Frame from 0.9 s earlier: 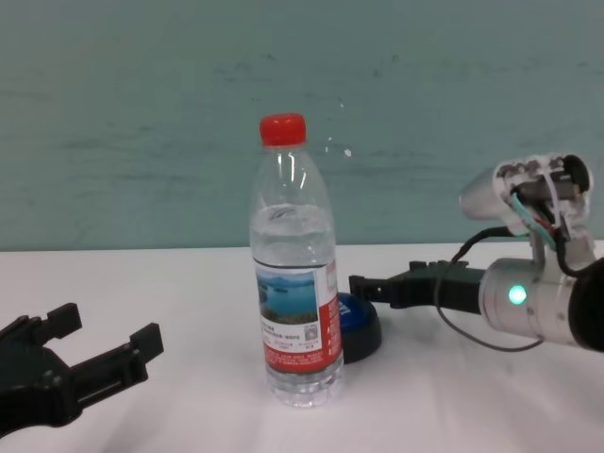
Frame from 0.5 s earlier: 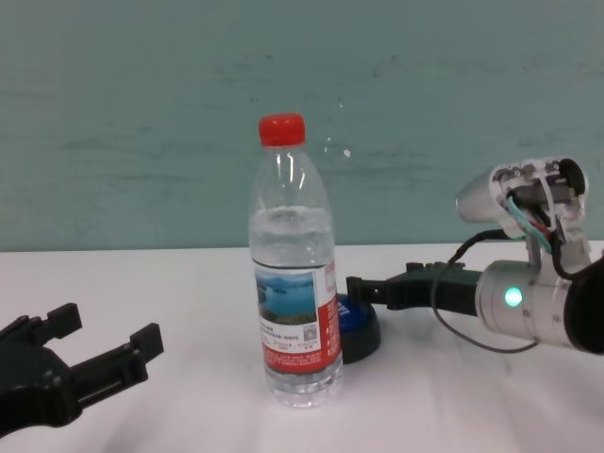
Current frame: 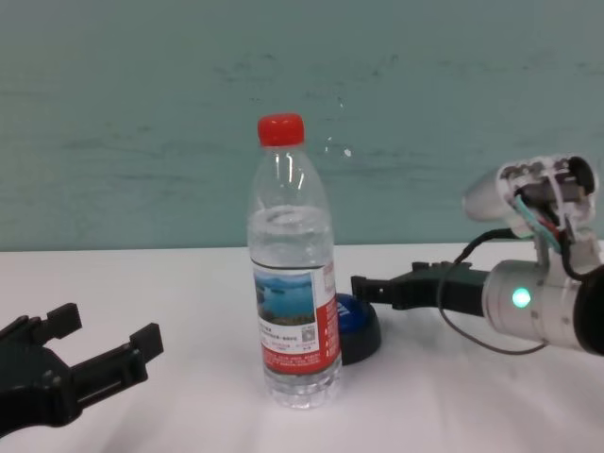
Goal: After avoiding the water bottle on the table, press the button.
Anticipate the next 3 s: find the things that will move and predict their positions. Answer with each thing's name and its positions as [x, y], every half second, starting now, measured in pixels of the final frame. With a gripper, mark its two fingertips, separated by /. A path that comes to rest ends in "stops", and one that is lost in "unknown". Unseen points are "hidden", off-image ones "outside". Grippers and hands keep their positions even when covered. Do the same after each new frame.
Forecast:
robot's right gripper: [343, 273]/[401, 263] [356, 256]/[417, 246] [374, 243]/[439, 233] [390, 241]/[460, 230] [402, 249]/[478, 236] [406, 265]/[488, 251] [401, 274]/[485, 260]

